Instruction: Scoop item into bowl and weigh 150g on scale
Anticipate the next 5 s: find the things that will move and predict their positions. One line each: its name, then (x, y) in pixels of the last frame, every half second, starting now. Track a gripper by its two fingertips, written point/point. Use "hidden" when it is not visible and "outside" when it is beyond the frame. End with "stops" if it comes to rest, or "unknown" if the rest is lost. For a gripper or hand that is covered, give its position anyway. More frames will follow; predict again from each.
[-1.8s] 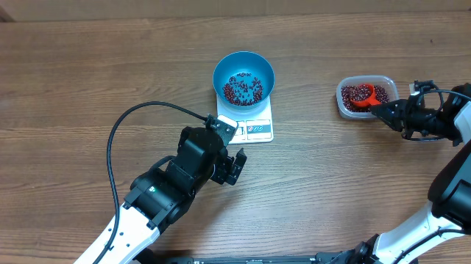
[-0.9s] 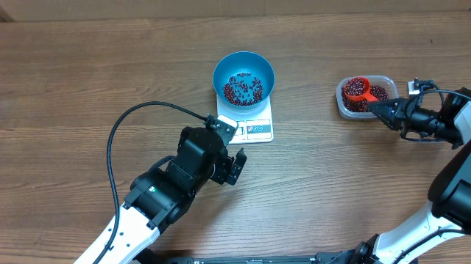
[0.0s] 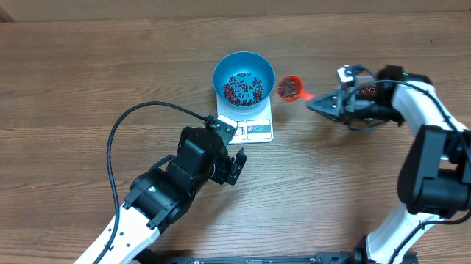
red scoop with blue handle: (294, 89) (253, 78) (254, 78) (255, 78) (257, 76) (259, 73) (258, 73) (254, 75) (253, 76) (270, 70) (350, 63)
robot's right gripper: (305, 105)/(305, 105) (271, 93)/(271, 93) (277, 90)/(277, 90) (276, 91)/(276, 91) (270, 88)/(270, 88) (276, 88)/(276, 88) (278, 82)/(278, 82) (274, 85)/(274, 85) (274, 85)/(274, 85) (280, 75)/(280, 75) (357, 76)/(357, 76)

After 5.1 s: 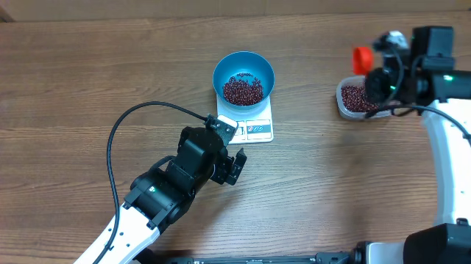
red scoop with blue handle: (366, 62) (383, 78) (376, 86) (374, 90) (374, 91) (373, 94) (372, 96) (372, 98) (366, 100) (370, 98) (374, 96)
robot's right gripper: (369, 86)/(369, 86) (382, 96)/(382, 96) (375, 103)/(375, 103) (373, 105)/(374, 105) (369, 103)/(377, 104) (370, 103)/(376, 104) (369, 105)/(376, 106) (369, 104)/(376, 105) (373, 103)/(373, 103) (373, 100)/(373, 100) (381, 100)/(381, 100)

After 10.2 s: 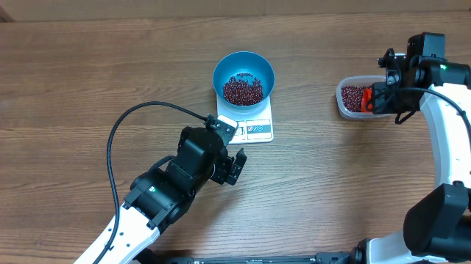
red scoop with blue handle: (369, 100) (369, 100) (369, 100) (367, 100) (364, 101) (361, 101) stops
robot's right gripper: (376, 104)/(376, 104) (376, 104)/(376, 104) (376, 104)/(376, 104) (375, 106)/(375, 106) (370, 108)/(370, 108) (363, 108)/(363, 108) (359, 107)/(359, 107) (354, 108)/(354, 108) (361, 106)/(361, 106) (370, 105)/(370, 105) (370, 105)/(370, 105)

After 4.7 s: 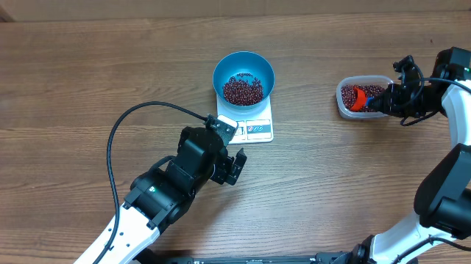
red scoop with blue handle: (361, 99) (361, 99) (364, 96) (367, 94) (368, 95) (367, 94) (352, 87) (338, 80) (305, 79) (271, 76) (260, 75)
robot's right gripper: (371, 105)/(371, 105) (369, 104)/(369, 104) (372, 103)/(372, 103) (383, 103)/(383, 103) (387, 104)/(387, 104) (390, 104)/(390, 104) (388, 99)/(388, 99) (375, 92)/(375, 92) (327, 91)/(327, 91) (299, 86)/(299, 86) (287, 82)/(287, 82)

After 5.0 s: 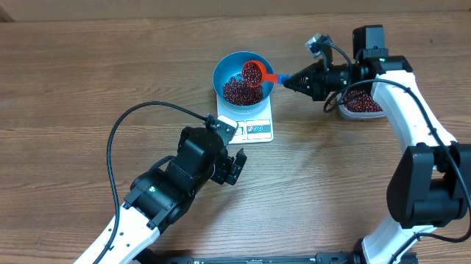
red scoop with blue handle: (260, 75) (261, 65) (261, 62) (261, 59) (271, 60) (325, 65) (357, 75) (376, 88) hidden hidden hidden
robot's right gripper: (287, 82)/(287, 82) (287, 74)/(287, 74) (288, 73)/(288, 73) (288, 67)/(288, 67) (289, 67)/(289, 67) (343, 69)/(343, 69) (376, 96)/(376, 96) (382, 103)/(382, 103) (378, 108)/(378, 108) (378, 108)/(378, 108) (368, 109)/(368, 109)

